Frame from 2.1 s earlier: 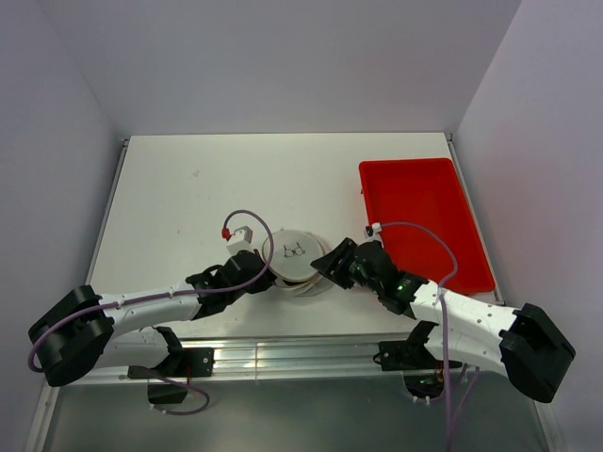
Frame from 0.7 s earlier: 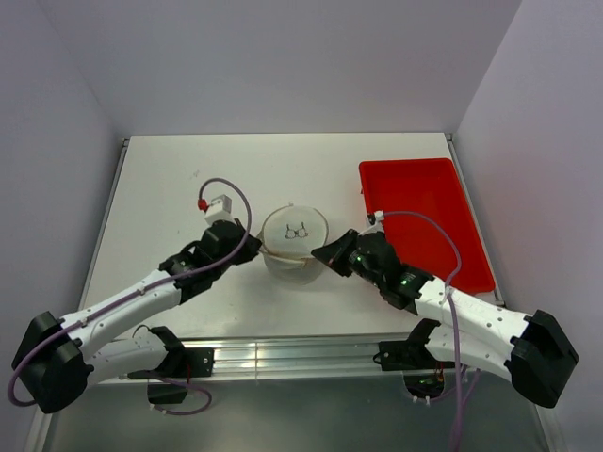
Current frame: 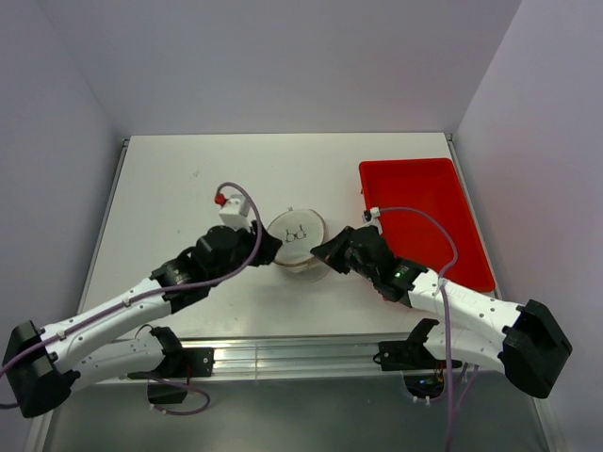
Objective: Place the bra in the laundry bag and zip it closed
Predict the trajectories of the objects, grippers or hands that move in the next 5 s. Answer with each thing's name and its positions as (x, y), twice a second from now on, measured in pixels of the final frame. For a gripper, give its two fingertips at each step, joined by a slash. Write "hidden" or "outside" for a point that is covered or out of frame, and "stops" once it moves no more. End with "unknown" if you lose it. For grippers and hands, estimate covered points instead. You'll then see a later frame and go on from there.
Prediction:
white mesh laundry bag: (299, 244) (296, 244) (296, 244) (297, 242) (297, 241) (297, 241) (294, 241) (286, 235) (272, 234) (275, 234) (279, 235)
robot's left gripper: (266, 239)/(280, 241) (312, 280)/(321, 285) (306, 274)/(321, 281) (304, 264)/(318, 269) (307, 265)/(319, 269) (312, 262)/(315, 263) (304, 261)/(304, 261) (264, 254)/(265, 254) (265, 258)/(265, 258) (293, 261)/(293, 261) (301, 258)/(301, 258)
robot's right gripper: (314, 250)/(314, 250) (314, 249)/(314, 249) (314, 248)/(314, 248) (314, 248)/(314, 248) (313, 248)/(313, 248) (313, 247)/(313, 247) (312, 248)/(312, 248) (312, 233)/(312, 233) (287, 209)/(299, 212) (300, 233)/(314, 238) (301, 243)/(312, 251)

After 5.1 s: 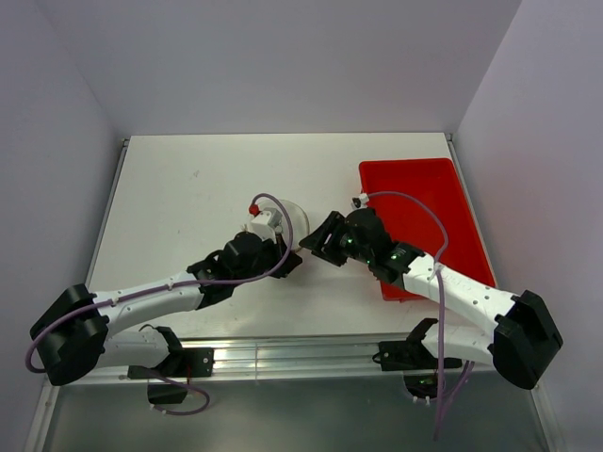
white mesh laundry bag: (280, 235) (282, 236) (279, 241) (277, 247) (276, 252) (291, 255) (297, 254) (297, 258) (298, 258) (297, 254) (292, 242)
robot's left gripper: (301, 259)/(301, 259) (302, 261)/(302, 261) (296, 259)/(296, 259) (268, 251)/(268, 251) (279, 256)/(279, 256) (302, 253)/(302, 253) (306, 257)/(307, 257) (307, 258)/(307, 258) (307, 259)/(307, 259) (304, 262)/(304, 262) (283, 263)/(283, 263)
robot's right gripper: (301, 243)/(312, 251) (303, 245)/(307, 249) (302, 241)/(302, 241) (305, 210)/(305, 210) (297, 198)/(312, 203) (308, 244)/(320, 251) (305, 244)/(314, 254) (307, 237)/(315, 247) (304, 242)/(312, 251) (303, 245)/(303, 246) (301, 238)/(301, 238)

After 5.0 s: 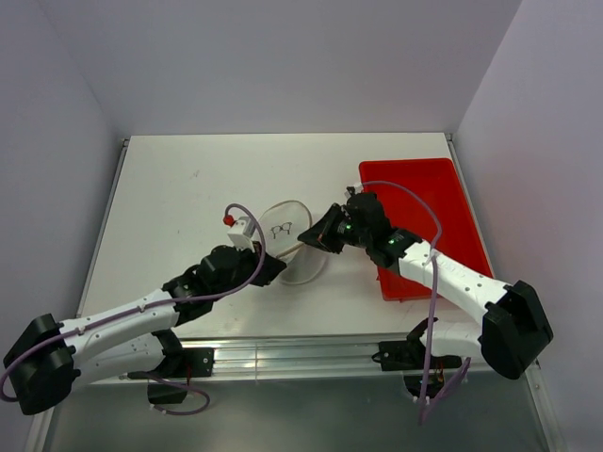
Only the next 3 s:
white mesh laundry bag: (292, 242) (294, 238) (298, 230) (301, 211) (290, 209) (293, 217) (293, 217)
robot's left gripper: (284, 263)/(284, 263) (274, 254)/(274, 254) (263, 249)/(264, 249) (247, 238)/(250, 238) (242, 238)/(247, 237) (233, 230)/(241, 229) (229, 236)/(238, 235)
robot's right gripper: (301, 237)/(301, 237) (300, 234)/(300, 234) (305, 225)/(305, 225) (290, 190)/(290, 190) (290, 209)/(307, 224) (324, 195)/(344, 200) (359, 219)/(382, 224)

